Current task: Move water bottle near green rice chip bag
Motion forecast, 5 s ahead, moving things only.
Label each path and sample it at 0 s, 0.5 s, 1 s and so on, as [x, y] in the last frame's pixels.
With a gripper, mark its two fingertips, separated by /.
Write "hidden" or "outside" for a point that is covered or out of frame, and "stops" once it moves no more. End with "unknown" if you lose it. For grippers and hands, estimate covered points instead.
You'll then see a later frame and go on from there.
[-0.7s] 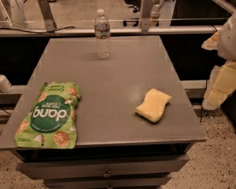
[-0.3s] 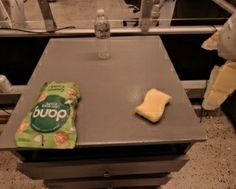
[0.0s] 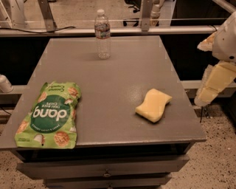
clear plastic water bottle: [103, 35] [103, 35] [103, 35] [103, 35] [103, 35] [103, 35] [103, 35] [103, 35] [103, 35] [104, 33] [100, 31]
robot gripper with yellow fingers: [198, 103]/[198, 47] [173, 89]/[180, 43] [155, 78]/[166, 38] [140, 68]/[155, 33] [125, 58]/[143, 28] [121, 56]/[140, 27] [111, 52]/[130, 25] [101, 47]/[119, 25] [92, 44]/[107, 27] [95, 39]/[101, 31] [92, 37]/[97, 30]

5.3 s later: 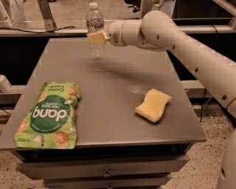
clear plastic water bottle: [96, 31] [89, 39] [81, 49] [75, 58] [73, 63] [73, 65] [73, 65] [76, 64] stops
green rice chip bag: [50, 117] [50, 117] [50, 117] [49, 118] [46, 119] stops
robot gripper with yellow fingers: [88, 37]/[93, 29] [79, 46]/[85, 38] [71, 56]/[78, 47] [64, 64]/[72, 55] [62, 70]/[70, 60] [62, 73]/[70, 63] [63, 74]/[72, 63] [62, 76]/[80, 59] [55, 81]/[98, 50] [62, 77]/[105, 45] [80, 67]/[123, 34]

